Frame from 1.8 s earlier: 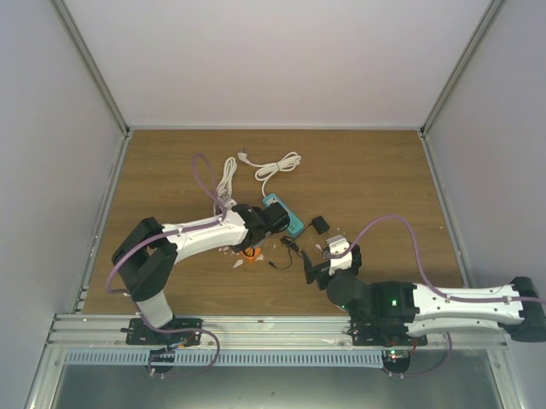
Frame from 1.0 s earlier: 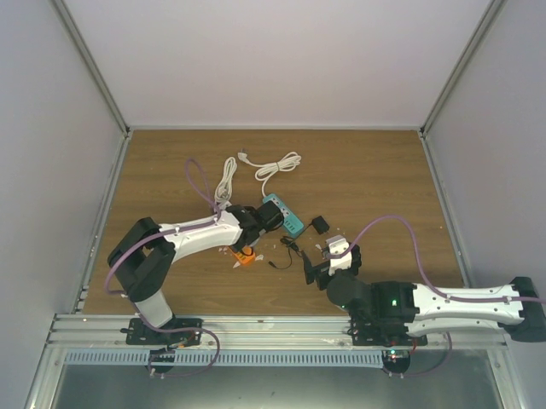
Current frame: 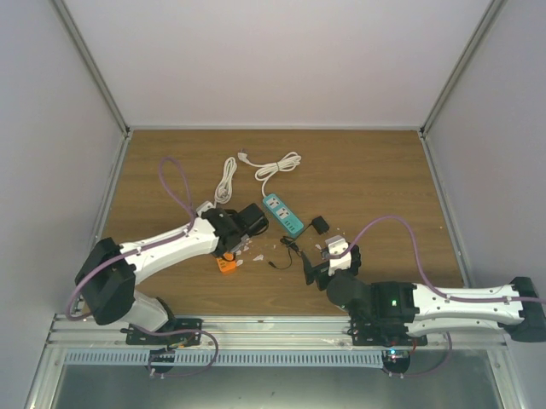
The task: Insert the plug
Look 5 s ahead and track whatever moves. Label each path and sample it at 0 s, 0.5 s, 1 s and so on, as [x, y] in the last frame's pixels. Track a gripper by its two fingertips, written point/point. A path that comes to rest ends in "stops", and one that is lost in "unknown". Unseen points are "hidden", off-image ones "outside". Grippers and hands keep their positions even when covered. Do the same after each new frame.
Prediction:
orange power strip: [222, 246] [222, 246] [222, 246] [222, 246] [222, 246] [222, 248] [222, 251] [219, 245] [216, 238] stops
robot's left gripper: [215, 236]/[222, 230] [215, 238]/[222, 234] [218, 238]/[226, 234] [219, 238]/[227, 234] [216, 241]/[224, 237] [219, 245]/[227, 241] [219, 249]/[227, 245] [218, 246]/[227, 242] [213, 231]/[220, 228] [213, 233]/[230, 228] [207, 224]/[238, 215]
robot's right gripper: [302, 253]/[335, 239] [301, 254]/[334, 239] [301, 254]/[334, 239] [301, 254]/[334, 239] [301, 254]/[334, 239] [301, 254]/[334, 239] [301, 254]/[334, 239] [301, 254]/[334, 239] [307, 255]/[341, 244] [316, 238]/[349, 233] [311, 229]/[340, 224]

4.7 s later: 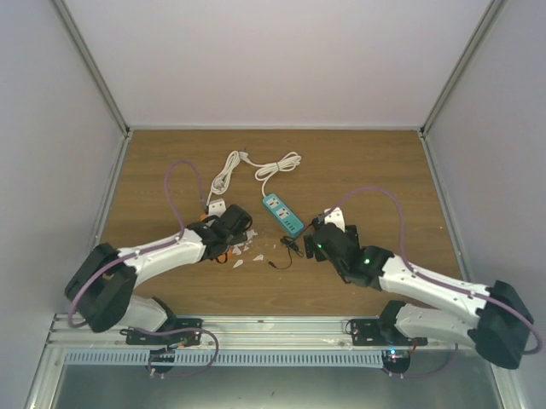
black plug adapter: [320, 225] [318, 225] [317, 225] [317, 224] [305, 234] [293, 247] [290, 251] [290, 252] [287, 254] [287, 254] [272, 239]
robot's left gripper: [211, 233]/[238, 226] [201, 226]/[231, 218] [203, 226]/[233, 220] [212, 226]/[241, 224] [221, 224]/[249, 225] [251, 231]/[271, 239] [266, 247]/[282, 255] [274, 250]/[288, 260] [286, 252]/[295, 260] [289, 252]/[294, 256] [273, 234]/[279, 237]
robot's right gripper: [308, 235]/[340, 228] [313, 229]/[336, 224] [312, 226]/[329, 223] [313, 227]/[324, 224] [302, 228]/[313, 223] [290, 254]/[300, 246] [286, 253]/[296, 245] [287, 255]/[297, 246] [283, 262]/[292, 252] [285, 260]/[294, 251] [297, 240]/[327, 225]

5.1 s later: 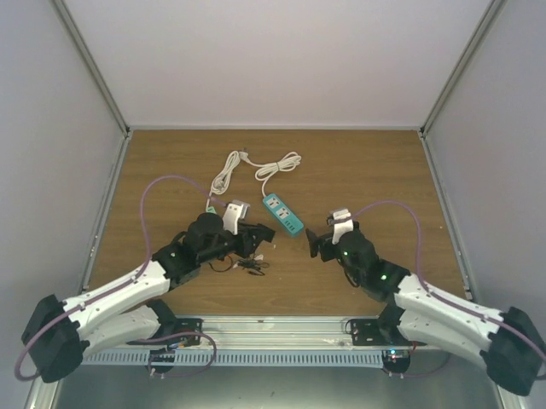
teal power strip: [283, 214] [283, 214] [282, 214] [292, 226] [284, 235] stops
black plug adapter: [266, 233] [250, 233] [247, 233] [247, 233] [244, 235] [263, 232] hidden hidden hidden hidden hidden
robot's left gripper: [260, 228]/[267, 231] [243, 228]/[250, 229] [241, 228]/[249, 229] [241, 229]/[248, 230] [239, 232]/[247, 232] [252, 225]/[260, 226] [282, 220]/[290, 221] [276, 219]/[285, 219] [281, 216]/[290, 217] [284, 212]/[293, 212] [281, 208]/[290, 208]
robot's right gripper: [305, 232]/[335, 221] [279, 230]/[305, 216] [284, 227]/[299, 219] [291, 238]/[306, 234] [273, 247]/[294, 248] [307, 224]/[339, 231] [339, 217]/[370, 227] [336, 214]/[367, 223] stops

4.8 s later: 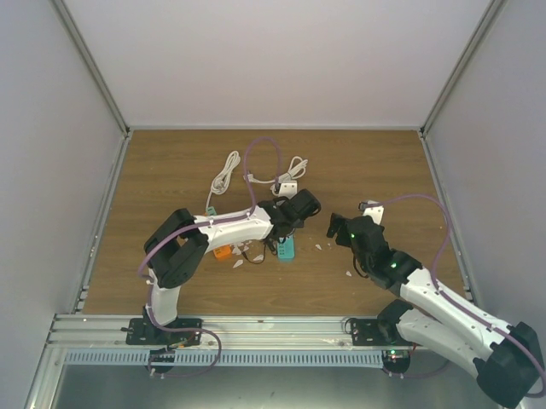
robot's left gripper: [282, 209]/[291, 209] [283, 210]/[291, 209] [280, 213]/[289, 212] [278, 219]/[287, 218] [278, 218]/[287, 217] [279, 218]/[288, 218] [279, 220]/[287, 219] [281, 215]/[289, 214] [282, 213]/[290, 212] [282, 211]/[291, 211] [267, 218]/[293, 220]

